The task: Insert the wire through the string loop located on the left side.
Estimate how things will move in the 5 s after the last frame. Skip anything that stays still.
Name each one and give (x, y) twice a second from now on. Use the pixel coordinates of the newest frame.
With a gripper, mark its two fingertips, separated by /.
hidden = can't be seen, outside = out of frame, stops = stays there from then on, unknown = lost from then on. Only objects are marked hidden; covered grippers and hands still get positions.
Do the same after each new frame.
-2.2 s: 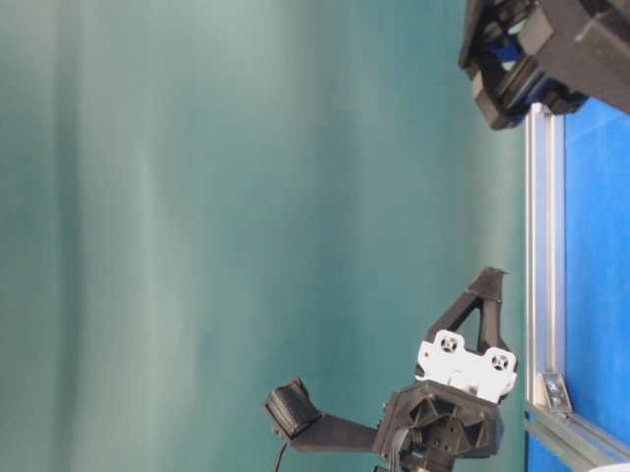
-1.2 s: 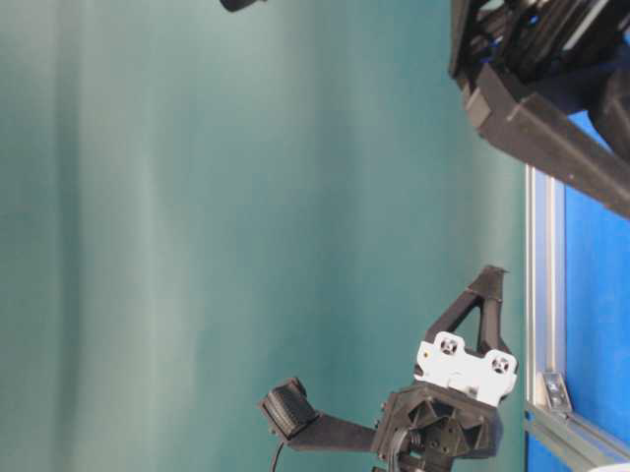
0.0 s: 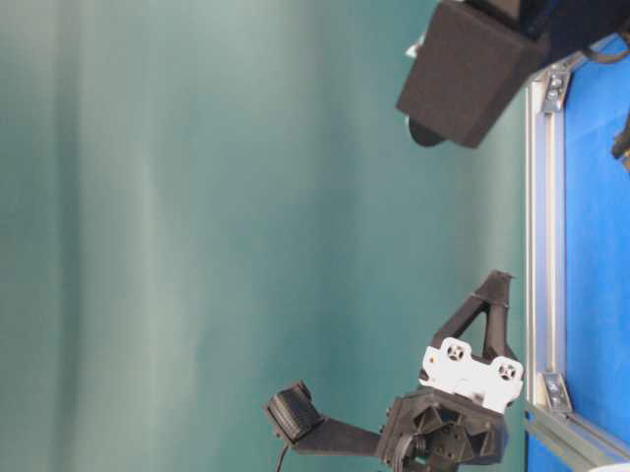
black USB wire: hidden hidden hidden hidden hidden hidden hidden hidden (604, 255) (588, 260) (608, 336)
right gripper: outside outside outside outside outside outside outside outside (605, 214)/(594, 222) (589, 225)/(579, 232) (608, 293)/(598, 299)

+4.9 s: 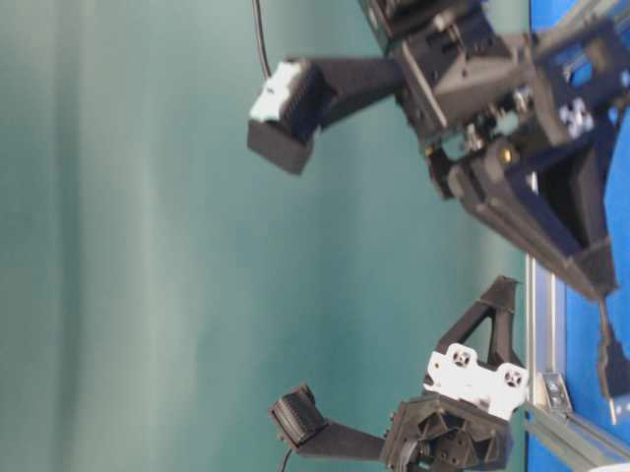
black USB wire: (607, 334) (609, 342) (611, 349) (612, 354) (612, 354) (615, 383) (620, 432) (619, 456) (619, 461) stops
left gripper: (514, 280)/(509, 278) (514, 281)/(509, 279) (514, 283)/(509, 281) (514, 283)/(509, 281) (514, 283)/(509, 281) (514, 283)/(509, 281) (514, 283)/(509, 281) (515, 285)/(511, 283) (518, 302)/(513, 300) (521, 421)/(515, 418) (523, 447)/(516, 444)
right gripper: (607, 291)/(597, 297) (610, 300)/(601, 306) (613, 309)/(604, 315) (614, 315)/(605, 321) (614, 315)/(605, 321) (617, 340)/(608, 346) (622, 383)/(612, 389) (625, 436)/(615, 442) (625, 447)/(615, 453) stops

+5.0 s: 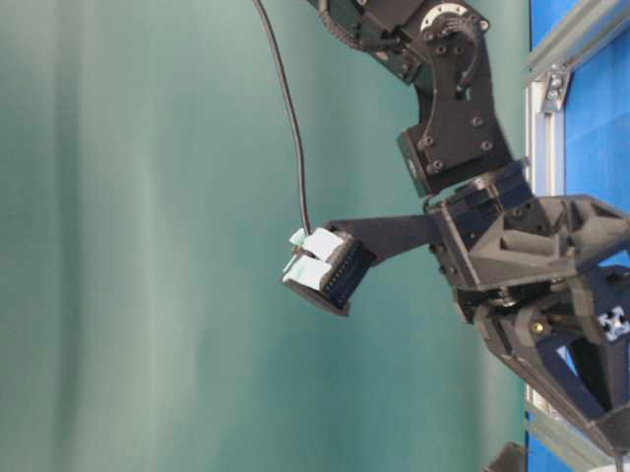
black USB wire: (619, 461) (619, 461) (619, 461) (619, 461) (618, 462) (617, 462) (617, 462) (617, 462) (617, 461) (623, 433) (627, 453)
right gripper: (625, 447)/(615, 453) (625, 447)/(615, 453) (625, 447)/(615, 453) (625, 448)/(615, 453) (624, 449)/(614, 454) (623, 449)/(613, 454) (623, 449)/(613, 454) (623, 449)/(613, 454) (623, 450)/(613, 454) (628, 470)/(595, 431) (628, 470)/(595, 431)

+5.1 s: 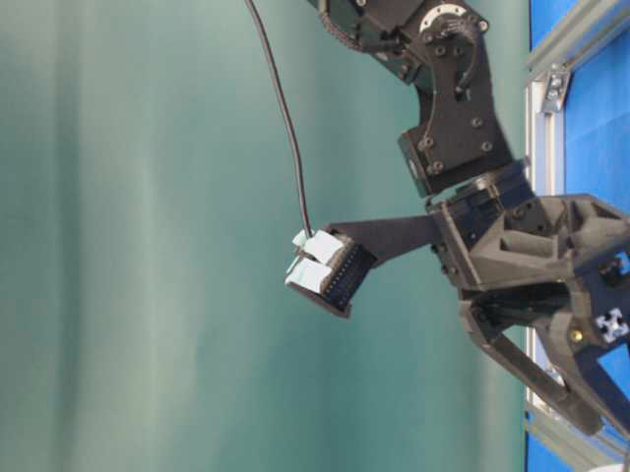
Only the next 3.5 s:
right gripper: (628, 470)/(595, 431) (628, 470)/(595, 431) (628, 470)/(595, 431) (628, 470)/(595, 431) (628, 470)/(593, 431) (567, 468)/(534, 434) (432, 455)/(418, 429) (375, 447)/(369, 421)

